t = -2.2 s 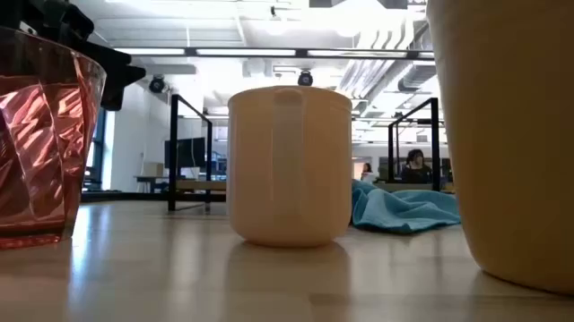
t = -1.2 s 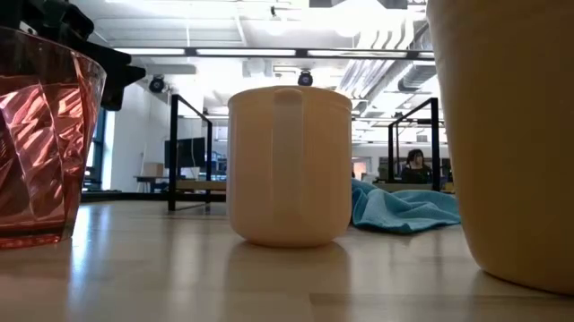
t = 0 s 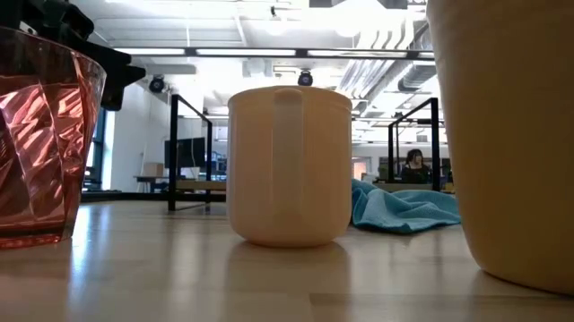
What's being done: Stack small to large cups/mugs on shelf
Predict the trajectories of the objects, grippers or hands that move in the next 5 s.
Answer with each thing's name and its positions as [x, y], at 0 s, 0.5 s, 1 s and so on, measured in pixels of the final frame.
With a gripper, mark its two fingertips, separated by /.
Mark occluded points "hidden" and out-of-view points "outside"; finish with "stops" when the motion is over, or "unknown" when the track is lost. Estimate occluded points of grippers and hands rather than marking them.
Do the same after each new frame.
robot's left gripper: [145, 74]/[132, 63] [145, 74]/[132, 63] [143, 59]/[130, 44] [135, 10]/outside [135, 12]/outside outside outside [106, 6]/outside outside [122, 4]/outside [122, 9]/outside
robot's right gripper: [447, 82]/[440, 89] [447, 82]/[440, 89] [447, 82]/[440, 89] [446, 71]/[439, 81] [449, 55]/[443, 74] [451, 27]/[443, 45] [451, 28]/[443, 47] outside/[455, 14] outside/[449, 10] outside/[394, 4] [326, 1]/[325, 23]

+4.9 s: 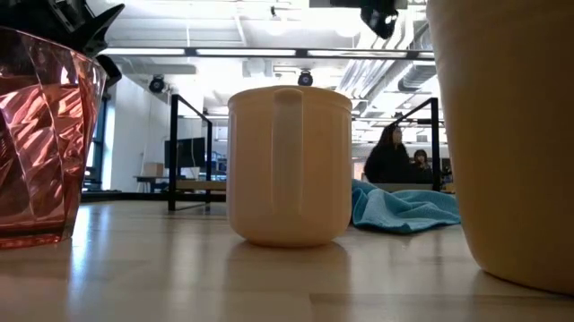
cream mug with handle: [289, 166] [289, 166] [289, 166] [289, 166] [289, 166] [289, 166] [289, 166] [286, 155] [280, 127] [275, 116] [270, 110]
robot's left gripper: [123, 9]/outside [119, 15]/outside [121, 36]/[104, 9] [119, 37]/[102, 10] [118, 44]/[101, 17] [118, 45]/[101, 17] [118, 44]/[101, 17] [118, 44]/[101, 17] [118, 44]/[101, 17] [119, 45]/[103, 18] [123, 47]/[107, 21]
robot's right gripper: outside/[329, 8] [295, 26]/[295, 45] [293, 69]/[296, 86] [291, 108]/[297, 120] [292, 121]/[298, 131] [294, 126]/[299, 136] [294, 136]/[300, 145] [296, 148]/[299, 152] [294, 134]/[294, 134] [282, 87]/[282, 87] [282, 102]/[282, 102]

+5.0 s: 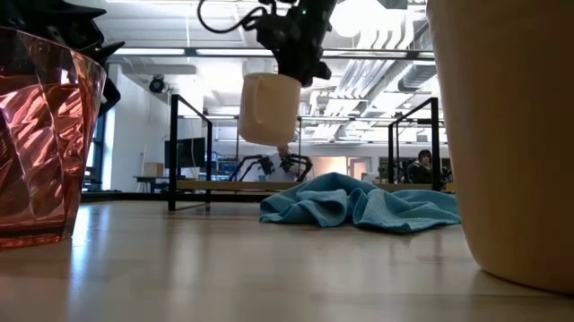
cream mug with handle: [270, 110] [268, 119] [302, 132] [318, 139] [291, 136] [261, 135] [251, 138] [274, 143] [319, 147] [343, 151] [353, 152]
robot's left gripper: [123, 47]/[107, 21] [133, 53]/[120, 28] [138, 56]/[126, 32] [138, 56]/[126, 32] [139, 57]/[128, 34] [142, 59]/[132, 36] [142, 60]/[133, 37] [142, 60]/[133, 37] [142, 60]/[132, 37] [140, 67]/[131, 44] [144, 70]/[136, 48]
robot's right gripper: [282, 102]/[282, 102] [270, 103]/[270, 103] [324, 126]/[324, 126] [330, 128]/[330, 128] [292, 119]/[292, 119] [273, 133]/[273, 133] [260, 128]/[260, 128] [303, 144]/[303, 144] [330, 135]/[330, 135] [348, 139]/[348, 139] [369, 144]/[369, 144]

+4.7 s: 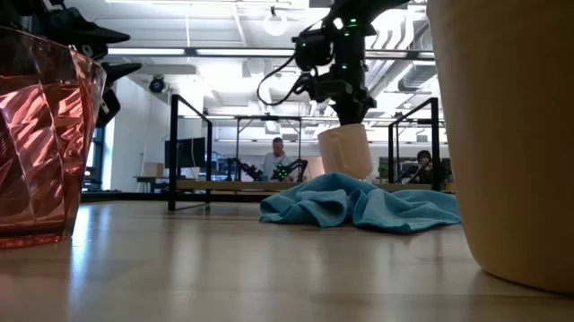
cream mug with handle: [345, 152] [359, 151] [365, 148] [367, 153] [367, 157] stops
robot's left gripper: [141, 67]/[131, 44] [146, 71]/[139, 50] [146, 71]/[139, 50] [147, 72]/[140, 50] [147, 72]/[140, 50] [147, 73]/[141, 51] [147, 73]/[141, 51] [147, 73]/[141, 51] [147, 73]/[141, 52] [147, 73]/[140, 51] [97, 45]/[82, 14]
robot's right gripper: [349, 140]/[349, 140] [364, 137]/[364, 137] [366, 134]/[366, 134] [368, 138]/[368, 138] [361, 143]/[361, 143] [361, 143]/[361, 143] [361, 143]/[361, 143] [360, 143]/[360, 143] [357, 142]/[357, 143] [347, 113]/[349, 116] [345, 51]/[345, 62]

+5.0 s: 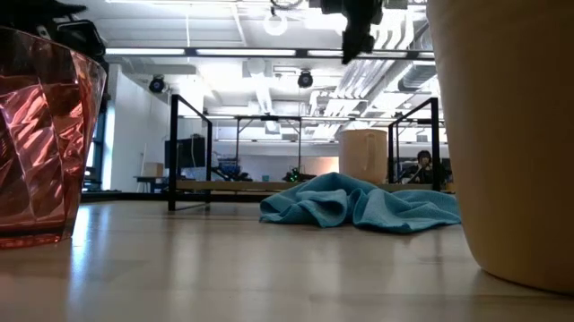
robot's left gripper: [97, 45]/[82, 14] outside outside outside outside outside [99, 36]/[75, 15] [100, 80]/[78, 65] [98, 99]/[76, 88] [76, 123]/[49, 114] [75, 128]/[62, 124]
robot's right gripper: [345, 51]/[345, 62] [345, 13]/[343, 30] outside outside outside outside outside outside outside outside outside

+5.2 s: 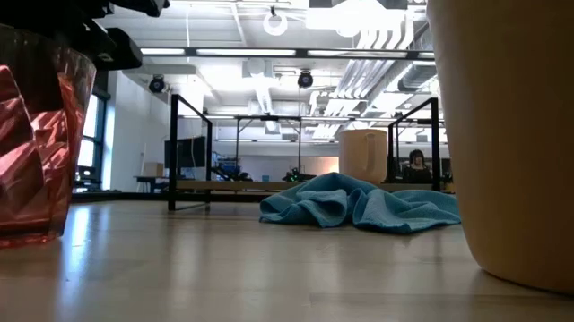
pink translucent faceted cup: [26, 135] [90, 98] [218, 73] [262, 89] [285, 103] [292, 124] [292, 131] [290, 134] [289, 139] [291, 147] [291, 147]
robot's left gripper: [71, 125]/[69, 124] [143, 99]/[142, 99] [223, 70]/[223, 70] [262, 83]/[262, 83] [277, 95]/[277, 95] [287, 113]/[287, 113] [282, 117]/[282, 117] [282, 119]/[282, 119] [279, 128]/[279, 128] [282, 135]/[282, 135] [281, 136]/[282, 136]

